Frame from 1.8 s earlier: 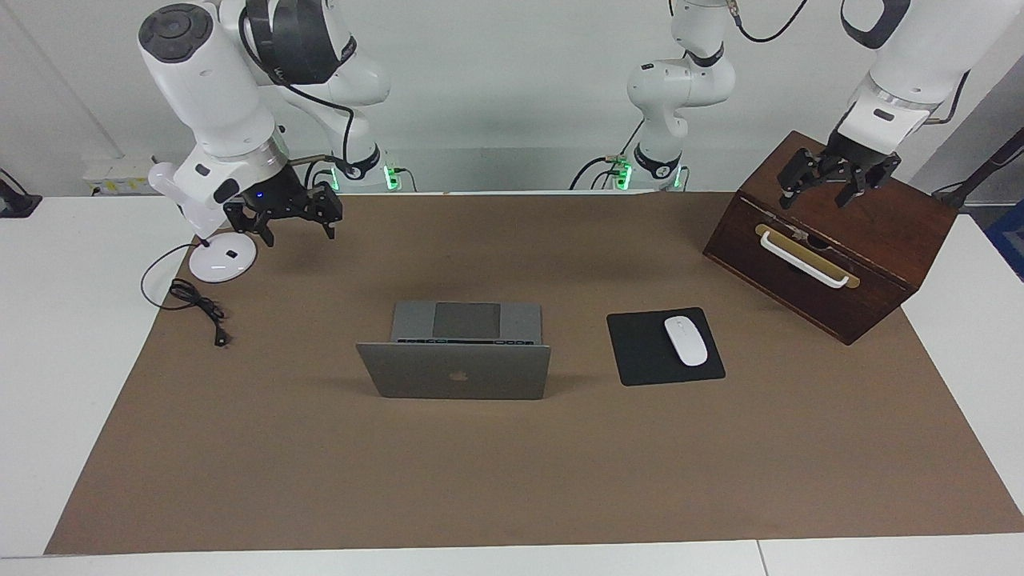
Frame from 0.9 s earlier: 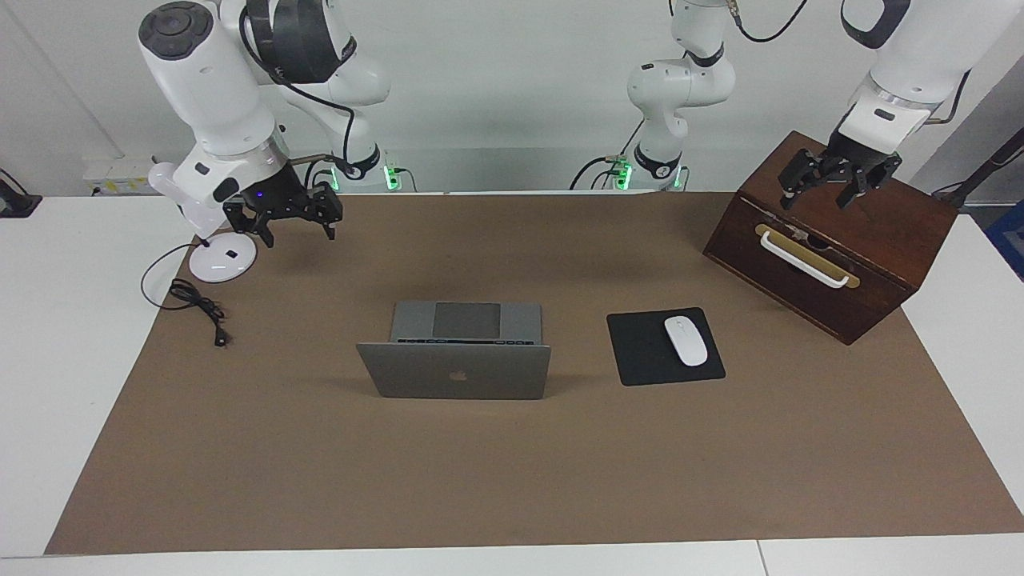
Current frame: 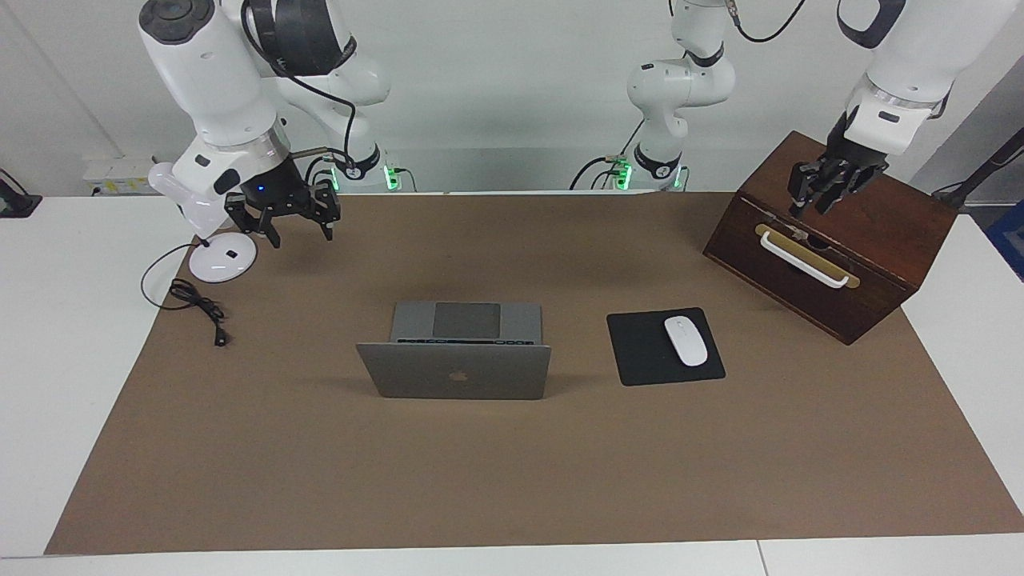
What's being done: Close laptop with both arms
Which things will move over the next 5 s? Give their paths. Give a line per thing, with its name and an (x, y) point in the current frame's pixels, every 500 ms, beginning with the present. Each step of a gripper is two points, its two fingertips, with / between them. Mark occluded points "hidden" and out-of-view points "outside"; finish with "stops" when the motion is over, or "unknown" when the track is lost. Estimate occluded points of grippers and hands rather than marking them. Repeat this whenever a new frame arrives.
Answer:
robot's left gripper: (796, 213)/(821, 209) (809, 215)/(810, 215) (792, 237)/(793, 237) (722, 258)/(722, 258) (665, 253)/(666, 254) (603, 257)/(603, 257) (560, 280)/(561, 280) (547, 291)/(547, 291) (533, 308)/(534, 308) stops
robot's right gripper: (278, 242)/(326, 236) (274, 241)/(324, 234) (283, 247)/(307, 243) (310, 271)/(311, 271) (328, 311)/(329, 311) (359, 346)/(360, 346) (379, 376)/(379, 376) (411, 385)/(412, 385) (414, 390)/(414, 390) (419, 394)/(420, 394) (428, 390)/(428, 390)

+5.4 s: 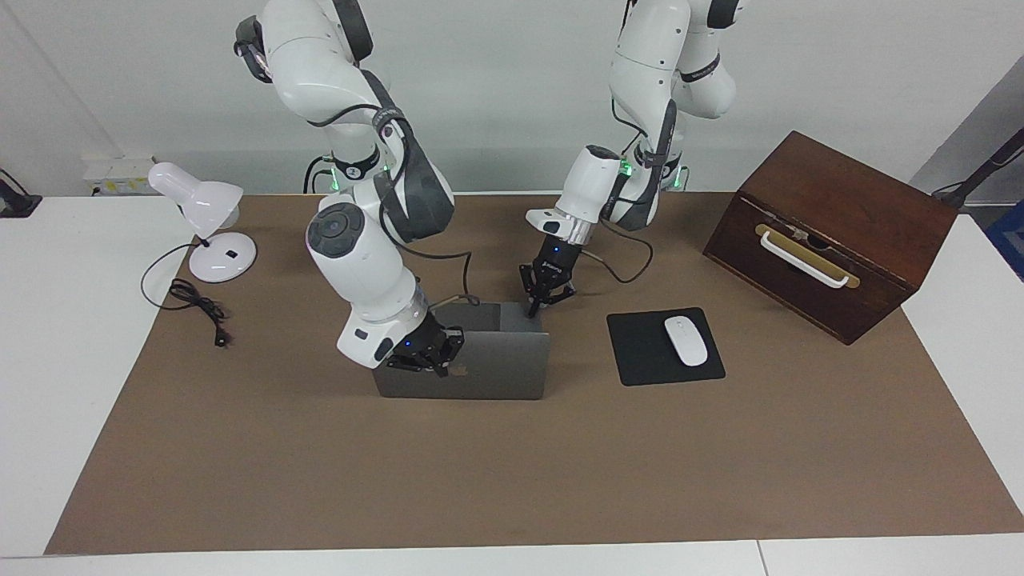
robot's left gripper: (532, 317)/(532, 317) (531, 317)/(532, 317) (531, 318)/(532, 318) (531, 318)/(532, 318) (531, 318)/(532, 318) (531, 318)/(532, 318) (531, 318)/(532, 318) (531, 318)/(532, 318) (532, 318)/(532, 318) (538, 321)/(538, 321) (559, 297)/(560, 297)
robot's right gripper: (440, 374)/(441, 374) (441, 358)/(442, 358) (441, 353)/(442, 353) (442, 353)/(442, 353) (443, 354)/(443, 354) (443, 355)/(444, 355) (443, 356)/(444, 355) (443, 353)/(444, 353) (437, 340)/(437, 340) (419, 312)/(419, 312) (380, 279)/(386, 278)

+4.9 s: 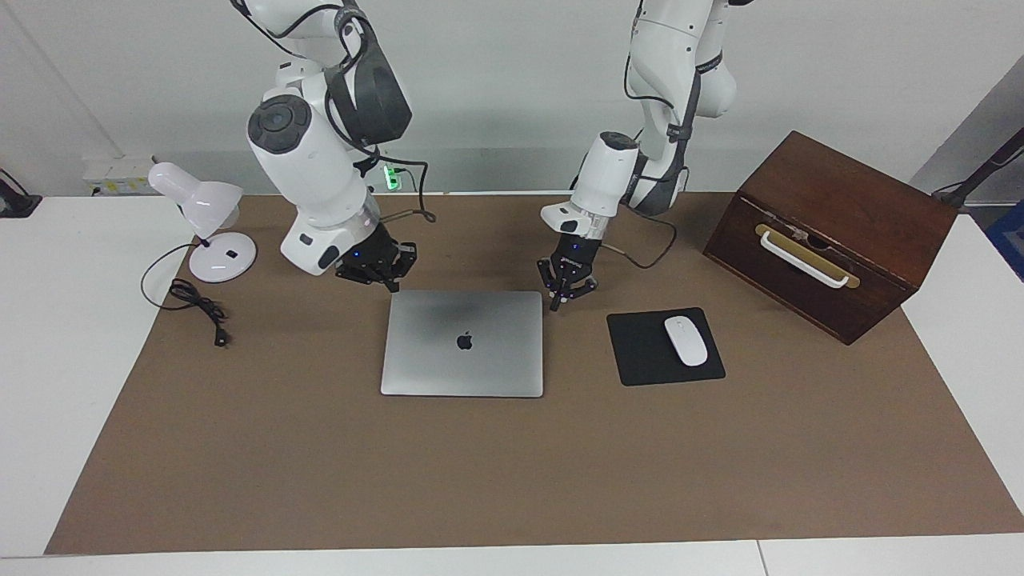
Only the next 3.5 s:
robot's left gripper: (554, 310)/(554, 310) (591, 262)/(591, 262) (630, 217)/(649, 222) (686, 192)/(735, 200) (746, 195)/(796, 195) (777, 192)/(827, 190) (776, 206)/(825, 203) (780, 205)/(830, 202)
robot's right gripper: (393, 288)/(393, 288) (347, 253)/(373, 250) (323, 224)/(377, 218) (291, 240)/(347, 235) (281, 247)/(338, 241) (271, 243)/(328, 239) stops

